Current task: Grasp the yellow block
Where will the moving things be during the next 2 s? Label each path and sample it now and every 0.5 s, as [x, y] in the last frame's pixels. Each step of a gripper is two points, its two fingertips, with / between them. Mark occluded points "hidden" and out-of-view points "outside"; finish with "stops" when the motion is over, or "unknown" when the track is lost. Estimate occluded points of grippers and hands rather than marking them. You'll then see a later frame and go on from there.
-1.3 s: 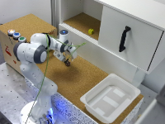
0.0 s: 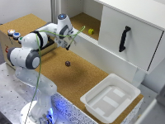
gripper: [76, 42]/[70, 37] [79, 36]/[72, 31] [89, 32]/[82, 28] [94, 31]/[87, 28] [95, 31]/[88, 28]

